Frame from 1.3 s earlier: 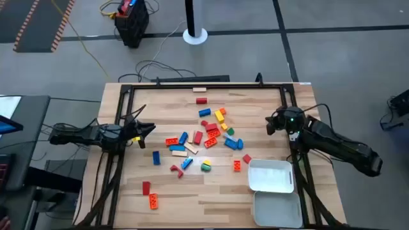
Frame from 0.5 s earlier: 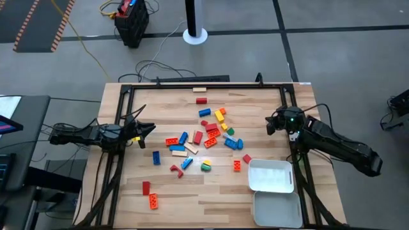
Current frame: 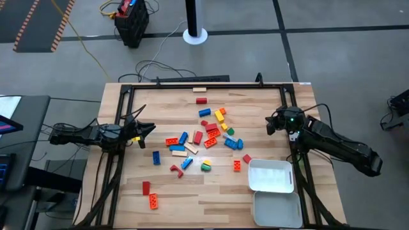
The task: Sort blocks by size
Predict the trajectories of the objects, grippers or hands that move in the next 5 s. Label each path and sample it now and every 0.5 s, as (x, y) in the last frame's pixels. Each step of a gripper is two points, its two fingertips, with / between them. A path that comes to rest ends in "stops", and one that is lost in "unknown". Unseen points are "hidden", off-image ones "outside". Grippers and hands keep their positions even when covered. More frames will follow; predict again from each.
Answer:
robot's left gripper: (154, 124)/(155, 126) (154, 124)/(155, 126) (154, 124)/(155, 126) (154, 124)/(155, 126) (155, 125)/(156, 126) (156, 126)/(156, 126) (158, 126)/(158, 126) (159, 122)/(160, 123) (155, 118)/(156, 119) (162, 122)/(163, 124) (166, 113)/(168, 118)
robot's right gripper: (265, 119)/(266, 118) (265, 119)/(266, 118) (265, 119)/(266, 118) (265, 119)/(266, 118) (265, 119)/(266, 118) (265, 119)/(266, 118) (261, 106)/(261, 107) (261, 106)/(261, 106) (260, 101)/(260, 101) (245, 128)/(246, 127) (238, 144)/(248, 142)

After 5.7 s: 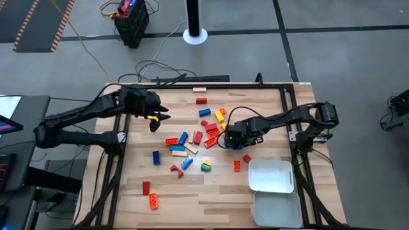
blue rectangular block: (231, 144) hidden hidden (244, 143) hidden hidden hidden (266, 181) stops
robot's left gripper: (169, 111)/(170, 117) (172, 113)/(174, 118) (173, 113)/(174, 118) (173, 112)/(176, 117) (179, 108)/(181, 112) (180, 106)/(182, 110) (179, 109)/(181, 114) (177, 110)/(179, 114) (171, 109)/(174, 113) stops
robot's right gripper: (234, 146)/(245, 144) (237, 144)/(245, 142) (241, 142)/(246, 141) (246, 136)/(250, 134) (253, 161)/(255, 157) (261, 185)/(264, 181) (260, 185)/(268, 180) (243, 159)/(251, 152) (244, 156)/(250, 149) (247, 161)/(253, 154) (246, 163)/(251, 158)

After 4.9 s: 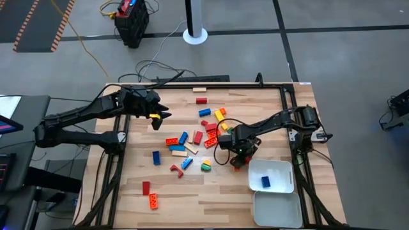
small red cube: (247, 158) hidden hidden hidden (254, 173) stops
robot's right gripper: (246, 164)/(252, 157) (244, 156)/(248, 152) (251, 170)/(256, 165) (253, 177)/(263, 172) (239, 157)/(249, 151) (231, 162)/(240, 154) (233, 168)/(243, 161) (235, 168)/(244, 162) (236, 166)/(244, 159) (239, 160)/(242, 156) (222, 157)/(224, 152)

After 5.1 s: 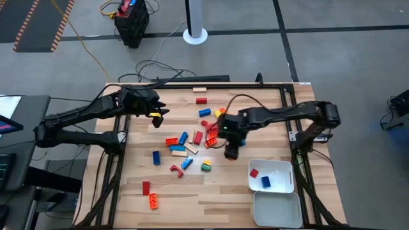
robot's left gripper: (166, 105)/(169, 110) (172, 98)/(174, 104) (172, 103)/(175, 108) (177, 115)/(179, 119) (180, 143)/(183, 147) (187, 164)/(190, 168) (156, 181)/(161, 185) (149, 159)/(155, 160) (151, 157)/(161, 157) (153, 155)/(161, 156) (164, 145)/(167, 146)
robot's right gripper: (226, 157)/(228, 153) (254, 172)/(258, 166) (244, 163)/(248, 155) (230, 153)/(230, 144) (231, 147)/(231, 138) (236, 149)/(236, 139) (235, 145)/(235, 136) (230, 143)/(231, 133) (227, 145)/(229, 135) (227, 144)/(229, 135) (233, 145)/(234, 135)

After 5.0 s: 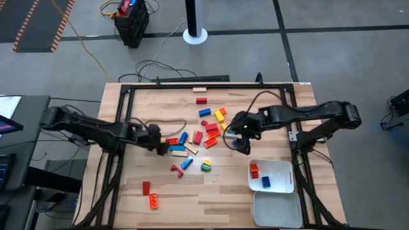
blue studded brick: hidden (183, 134) (194, 121) (198, 112) (198, 111) (198, 112) (199, 112) (206, 122) (225, 145) (245, 170) hidden
robot's left gripper: (164, 145)/(167, 146) (185, 133)/(186, 134) (198, 116)/(198, 118) (201, 110)/(200, 114) (202, 109)/(200, 113) (202, 107)/(201, 111) (202, 108)/(201, 113) (202, 110)/(202, 115) (190, 101)/(192, 108) (181, 98)/(185, 104) (178, 99)/(181, 105)
robot's right gripper: (233, 145)/(234, 135) (213, 144)/(212, 133) (202, 134)/(206, 127) (197, 127)/(201, 119) (195, 125)/(198, 116) (196, 123)/(198, 114) (194, 119)/(196, 111) (195, 119)/(197, 114) (212, 144)/(212, 139) (255, 183)/(255, 177) (266, 200)/(270, 193)

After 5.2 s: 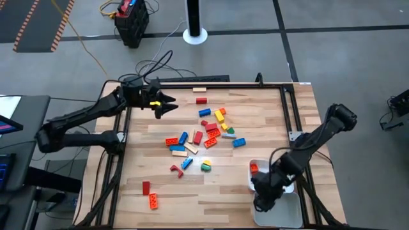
blue studded brick: (239, 142) (239, 142) (239, 142) (239, 142) (239, 142) (239, 142) (247, 154) (255, 166) (263, 178) hidden (278, 217)
robot's left gripper: (176, 100)/(178, 106) (173, 101)/(175, 108) (172, 103)/(175, 109) (172, 104)/(175, 108) (174, 109)/(178, 113) (177, 115)/(180, 120) (176, 117)/(179, 122) (174, 110)/(178, 116) (170, 99)/(175, 105) stops
robot's right gripper: (266, 209)/(270, 204) (268, 212)/(276, 207) (263, 187)/(271, 181) (247, 149)/(250, 141) (243, 144)/(242, 135) (242, 146)/(240, 137) (244, 146)/(243, 140) (254, 148)/(255, 142) (267, 184)/(270, 179) (270, 216)/(275, 211) (266, 197)/(272, 191)

